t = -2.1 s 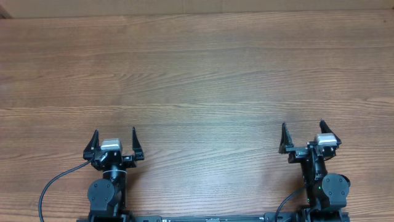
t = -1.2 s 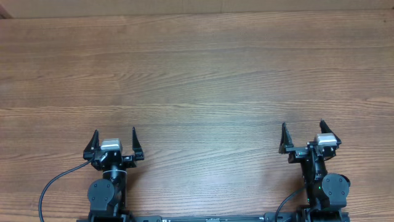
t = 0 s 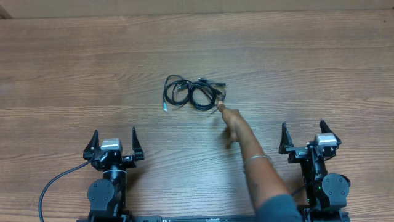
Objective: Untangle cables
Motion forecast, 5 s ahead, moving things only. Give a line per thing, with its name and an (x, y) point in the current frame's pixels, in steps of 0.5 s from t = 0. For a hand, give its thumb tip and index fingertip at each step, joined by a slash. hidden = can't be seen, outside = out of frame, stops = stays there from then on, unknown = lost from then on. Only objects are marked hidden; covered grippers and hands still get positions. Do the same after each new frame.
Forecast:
tangled black cables: (194, 93) (194, 92) (194, 92) (199, 92) (200, 97) (185, 103) (188, 106) (208, 105) stops
human hand: (228, 146)/(220, 102) (210, 126)/(211, 99) (192, 107)/(201, 95) (189, 91)/(201, 87) (195, 91)/(203, 85) (180, 107)/(186, 100) (183, 113)/(190, 106) (230, 101)/(238, 94) (274, 90)/(279, 81) outside outside

